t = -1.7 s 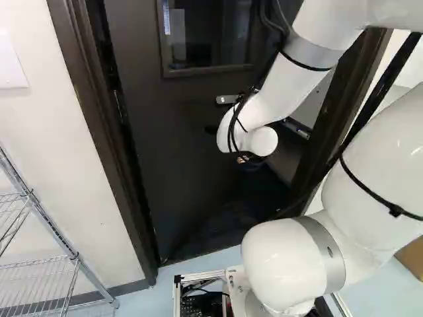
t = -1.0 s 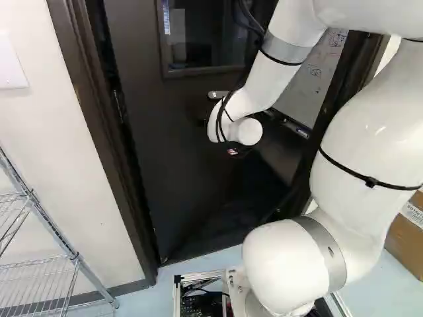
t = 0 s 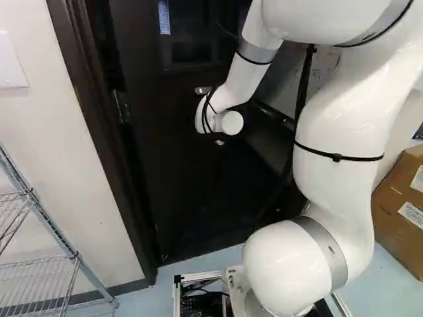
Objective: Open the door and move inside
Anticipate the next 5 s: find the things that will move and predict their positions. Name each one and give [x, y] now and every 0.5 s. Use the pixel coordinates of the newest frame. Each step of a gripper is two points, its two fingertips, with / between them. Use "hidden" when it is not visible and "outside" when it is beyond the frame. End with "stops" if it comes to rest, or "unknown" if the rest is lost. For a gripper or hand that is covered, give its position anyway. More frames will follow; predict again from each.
dark door with window: [171, 107] [165, 107] [159, 106] [153, 106] [146, 105] [140, 105] [132, 104] [127, 104] [124, 104] stops
robot's right gripper: [192, 115]/[215, 113] [184, 113]/[207, 111] [176, 113]/[198, 109] [168, 112]/[189, 107] [162, 114]/[183, 107] [155, 117]/[175, 108] [147, 120]/[167, 109] [147, 120]/[166, 109] [155, 121]/[174, 110] [164, 121]/[185, 112] [171, 123]/[193, 114]

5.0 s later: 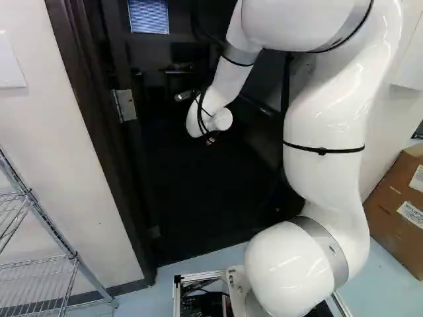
dark door with window: [122, 104] [122, 104] [122, 104] [122, 104] [122, 104] [122, 104] [122, 104] [121, 104] [119, 106] [113, 111] [102, 119]
robot's right gripper: [171, 123]/[193, 114] [179, 124]/[201, 117] [187, 125]/[211, 119] [197, 127]/[223, 122] [207, 129]/[234, 126] [210, 130]/[238, 128] stops

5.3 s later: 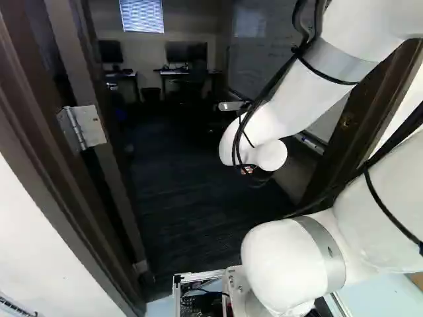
dark door with window: [94, 125] [84, 135] [74, 145] [63, 155] [54, 171] [47, 189] [42, 208] [38, 225] [38, 240] [38, 254] [24, 288]

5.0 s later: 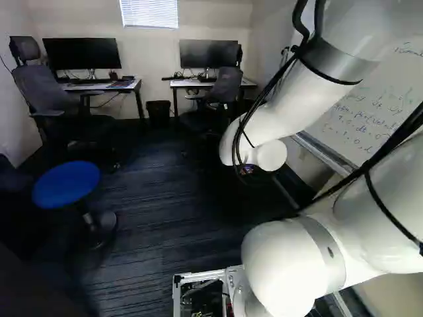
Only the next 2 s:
robot's right gripper: [210, 130]/[238, 128] [210, 130]/[238, 128] [212, 133]/[240, 131] [217, 141]/[245, 139] [219, 144]/[247, 142]

